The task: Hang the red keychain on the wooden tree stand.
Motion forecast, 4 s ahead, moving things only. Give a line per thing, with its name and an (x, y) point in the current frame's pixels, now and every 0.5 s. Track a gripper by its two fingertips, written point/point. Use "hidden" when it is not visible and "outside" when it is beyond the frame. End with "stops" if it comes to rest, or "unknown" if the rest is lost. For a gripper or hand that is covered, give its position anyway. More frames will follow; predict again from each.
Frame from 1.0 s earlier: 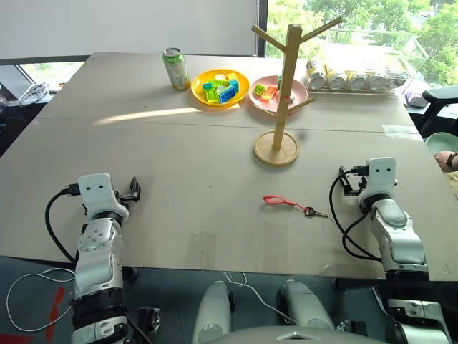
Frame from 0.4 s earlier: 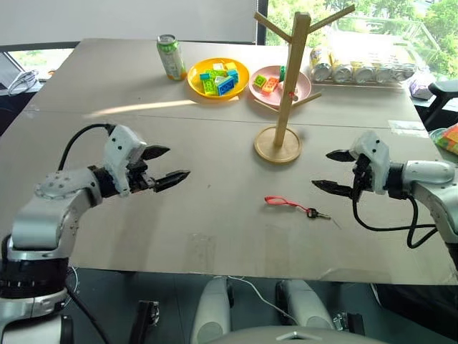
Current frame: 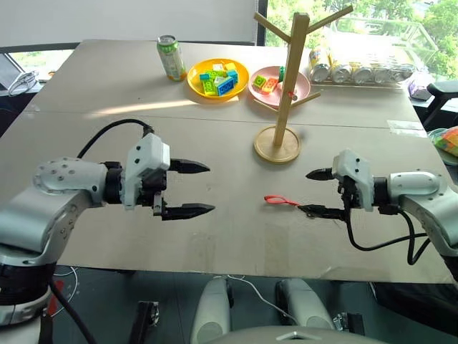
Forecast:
red keychain with keys: (296, 206) (296, 206) (296, 206) (290, 197) (292, 138) (303, 100) (306, 109) (305, 116) (304, 115)
left gripper: (210, 169)/(215, 207) (225, 183)/(225, 228) (227, 178)/(227, 223) (227, 173)/(229, 218) (219, 128)/(234, 171) (210, 83)/(235, 121) (213, 86)/(238, 123) (213, 83)/(239, 121) (214, 81)/(240, 120)
right gripper: (306, 176)/(297, 206) (293, 186)/(287, 219) (289, 195)/(286, 208) (290, 191)/(288, 196) (299, 138)/(297, 142) (310, 96)/(307, 101) (312, 102)/(309, 107) (311, 111)/(308, 116) (309, 112)/(306, 117)

